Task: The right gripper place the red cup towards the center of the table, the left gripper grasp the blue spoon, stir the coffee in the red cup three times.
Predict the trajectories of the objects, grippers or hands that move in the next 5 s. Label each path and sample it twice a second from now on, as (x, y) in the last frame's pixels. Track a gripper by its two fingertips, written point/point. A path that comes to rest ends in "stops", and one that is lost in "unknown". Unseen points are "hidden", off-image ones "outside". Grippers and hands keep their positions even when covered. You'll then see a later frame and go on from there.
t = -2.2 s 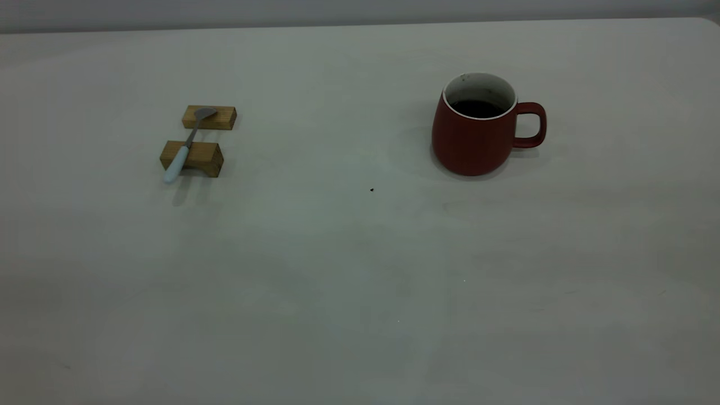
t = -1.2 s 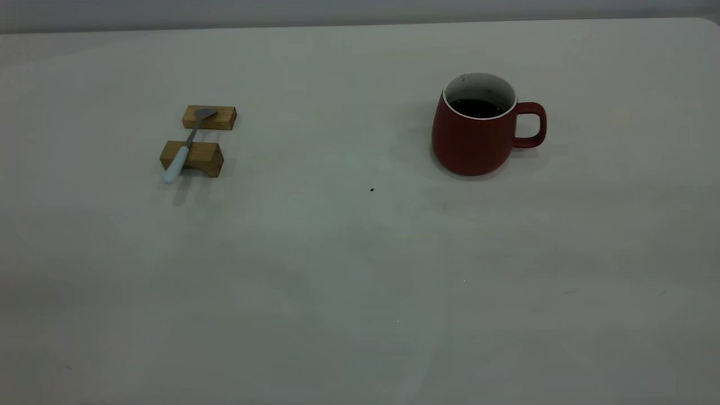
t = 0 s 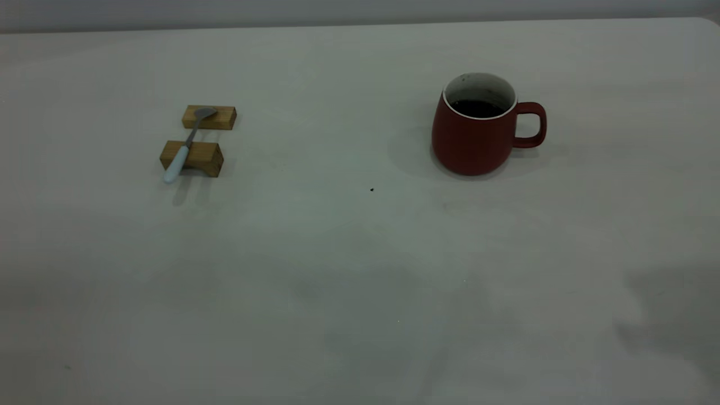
red cup: (483, 124) (483, 124) (483, 124) (483, 124) (466, 122) (435, 124) (402, 126) (370, 129) stops
robot's right gripper: outside (602, 34)/(637, 15) (566, 106)/(563, 80) (544, 117)/(538, 90) (505, 125)/(500, 97) (412, 136)/(410, 108) (459, 137)/(456, 114) outside outside outside outside

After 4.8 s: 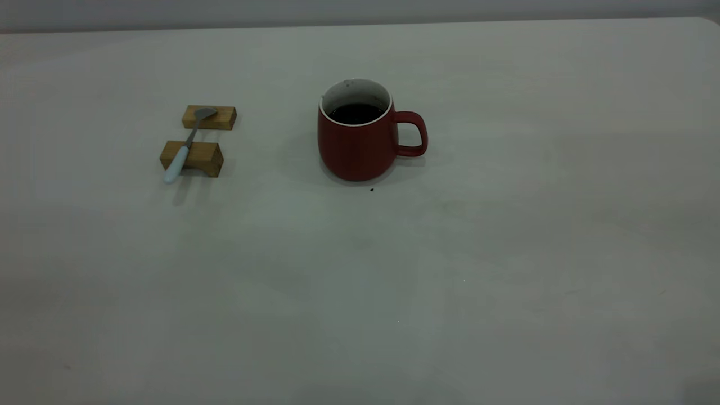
robot's left gripper: outside outside outside outside outside outside outside (82, 146)/(133, 146) (131, 160)/(176, 159) (148, 174)/(191, 172) (169, 178)/(199, 176)

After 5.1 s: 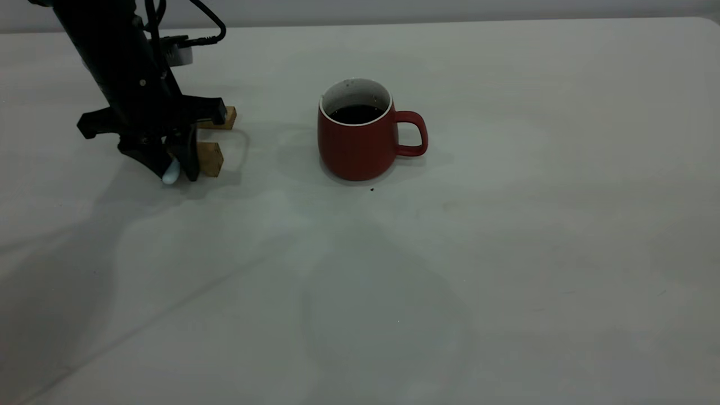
blue-handled spoon: (186, 144) (183, 96) (244, 13) (295, 4) (333, 31) (370, 58) (361, 63) (397, 68) (375, 62) (381, 78) (382, 83)
robot's left gripper: (174, 177)/(195, 175) (164, 105)/(176, 103) (272, 17)/(280, 5) outside outside (415, 40)/(411, 35) (391, 39)/(387, 34) (429, 59)/(425, 54) (413, 41)/(409, 36) (398, 72)/(396, 68) (400, 43)/(397, 38)

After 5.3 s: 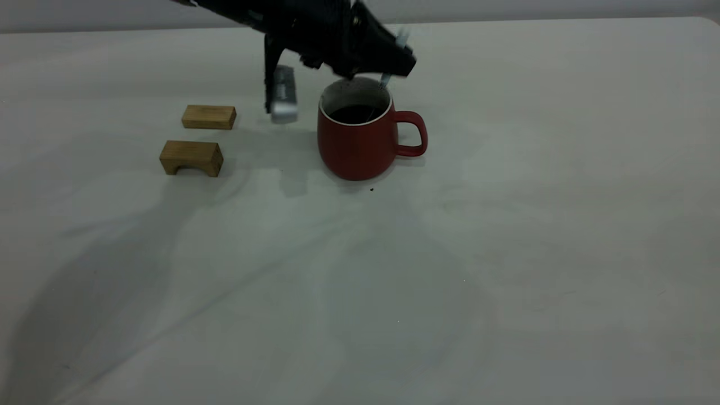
blue-handled spoon: (382, 85) (364, 92) (382, 96) stops
robot's left gripper: (410, 77)/(407, 71) (391, 89)/(390, 83) (387, 104)/(389, 77) (328, 63)/(365, 24) outside outside outside outside outside outside outside

